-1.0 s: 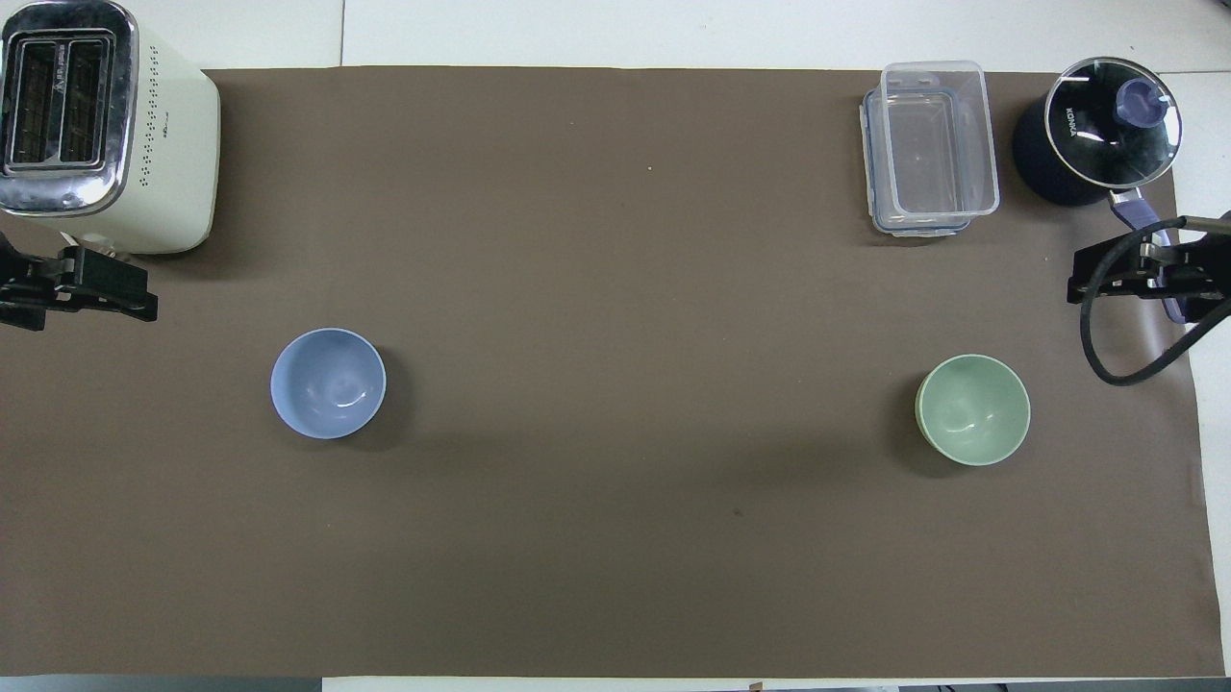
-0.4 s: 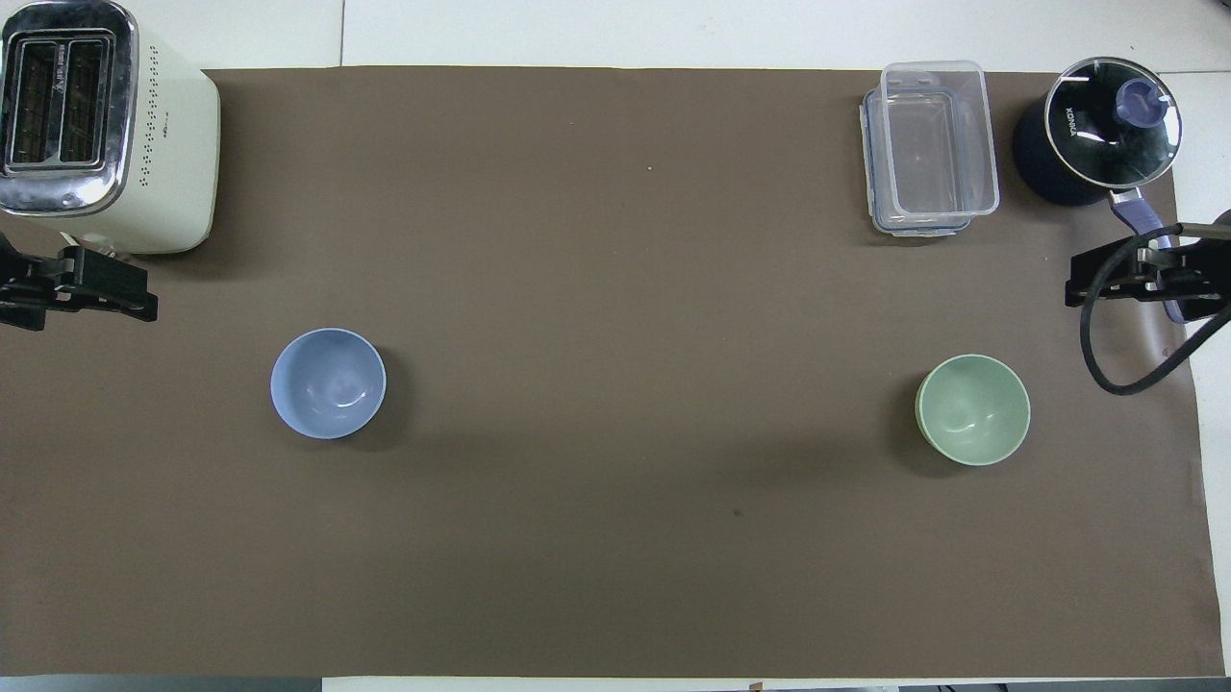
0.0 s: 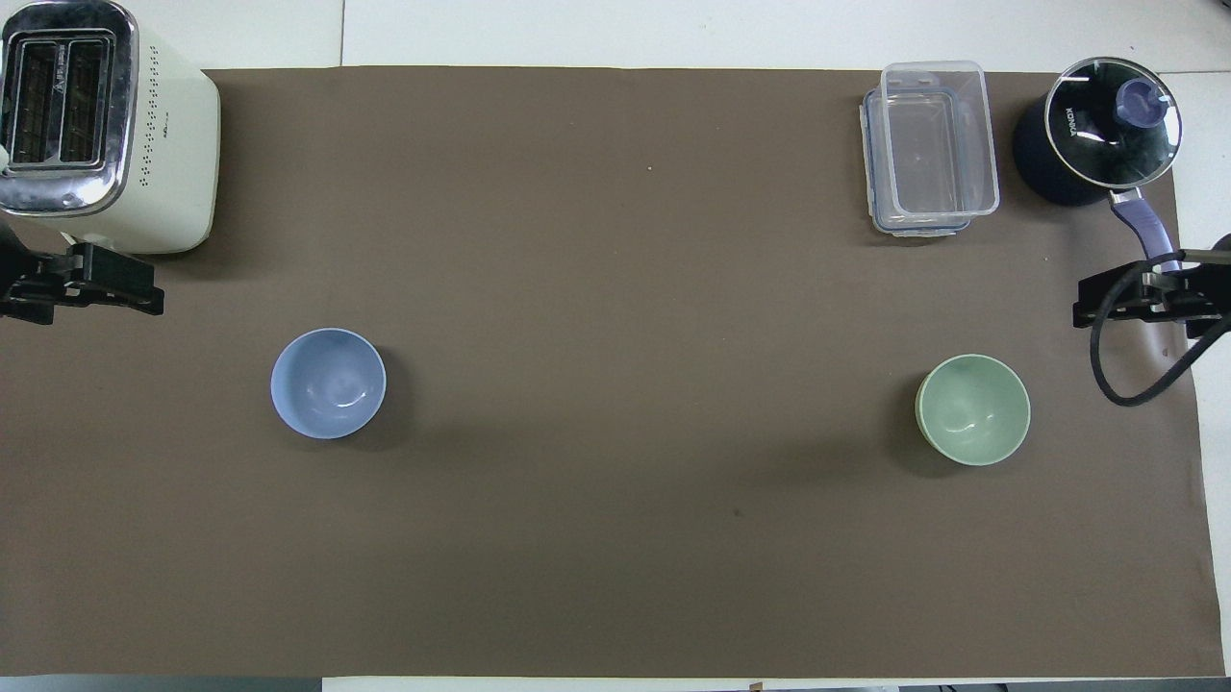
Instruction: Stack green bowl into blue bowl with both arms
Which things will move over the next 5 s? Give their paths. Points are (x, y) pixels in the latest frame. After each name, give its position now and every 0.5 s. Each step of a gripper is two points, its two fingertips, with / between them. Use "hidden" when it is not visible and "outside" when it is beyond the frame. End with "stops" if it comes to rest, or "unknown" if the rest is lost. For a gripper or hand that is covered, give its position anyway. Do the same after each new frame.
blue bowl: (329, 383) (329, 383) (329, 383) (329, 383) (343, 379) (445, 349) (610, 401) stops
green bowl: (973, 409) (973, 409) (973, 409) (973, 409) (974, 412) (979, 419) (1010, 389) (1049, 356) (987, 325) (868, 316) (727, 328)
robot's left gripper: (148, 300)/(41, 310) (256, 337)/(178, 338) (290, 367)/(220, 363) (302, 387)/(240, 378) (278, 385)/(275, 385) (402, 338)/(399, 337) (554, 393)/(551, 392) (560, 404)/(557, 404) (580, 401)/(545, 399) (476, 322)/(398, 334) (244, 288)/(162, 297)
robot's right gripper: (1186, 329)/(1079, 318) (1141, 378)/(1052, 377) (1091, 389)/(1014, 391) (1073, 386)/(1003, 394) (1039, 411)/(1000, 415) (1023, 422)/(1019, 422) (1061, 387)/(1057, 388) (1121, 355)/(1117, 355) (1054, 325)/(1049, 325) (932, 331)/(927, 330) (775, 350)/(771, 348)

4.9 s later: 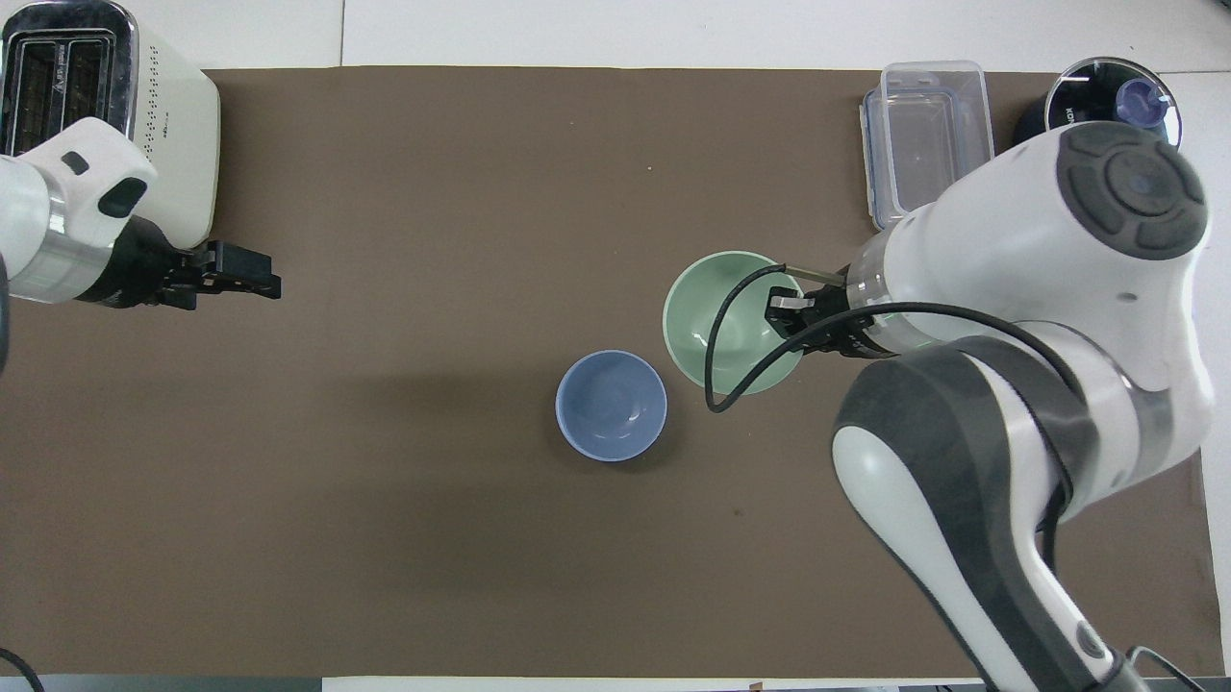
green bowl: (737, 323) (647, 371) (637, 385) (617, 395) (612, 404) stops
robot's left gripper: (259, 285)/(178, 295) (151, 316)/(46, 320) (131, 347)/(22, 347) (109, 317)/outside (111, 326)/(2, 330) stops
robot's right gripper: (788, 347)/(784, 345) (702, 388)/(698, 387) (691, 399)/(687, 398) (674, 405)/(670, 405) (666, 411)/(663, 411) (672, 414)/(664, 414) (713, 398)/(650, 393) (847, 367)/(768, 354) (1005, 327)/(918, 310) (1126, 275)/(1028, 250) (1148, 281)/(1046, 256)

